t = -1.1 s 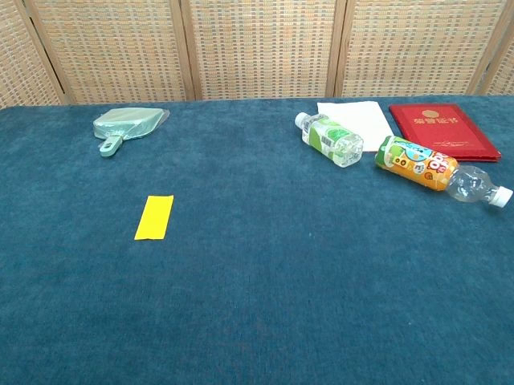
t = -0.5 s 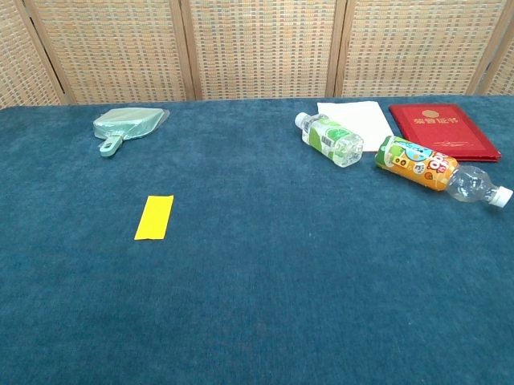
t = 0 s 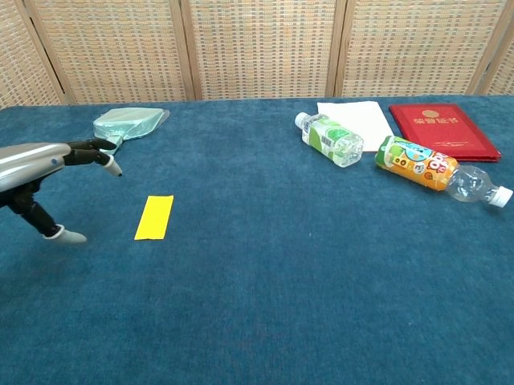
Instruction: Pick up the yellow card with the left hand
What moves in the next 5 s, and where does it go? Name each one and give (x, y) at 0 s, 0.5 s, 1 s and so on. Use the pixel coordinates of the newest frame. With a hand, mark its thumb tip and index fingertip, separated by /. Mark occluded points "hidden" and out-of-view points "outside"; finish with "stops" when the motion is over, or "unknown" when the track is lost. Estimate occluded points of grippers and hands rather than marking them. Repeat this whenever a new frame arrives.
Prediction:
left robot hand: (85, 239)/(120, 175) (129, 240)/(155, 191) (143, 237)/(165, 194) (150, 240)/(169, 197) (156, 238)/(173, 196) (152, 219)/(169, 176) (143, 206)/(161, 165) (144, 233)/(155, 207) (152, 230)/(160, 210) (156, 232)/(164, 217) (156, 235)/(164, 220)

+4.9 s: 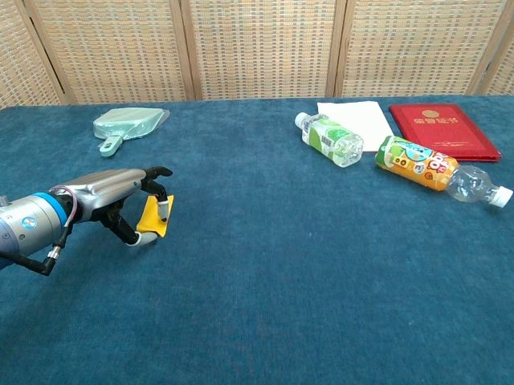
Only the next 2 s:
yellow card: (156, 215) (156, 215) (157, 211) (165, 161) (173, 93)
left robot hand: (157, 235)/(165, 220) (155, 233)/(159, 221) (154, 219)/(155, 215) (163, 156)/(163, 151) (169, 80)/(168, 75)

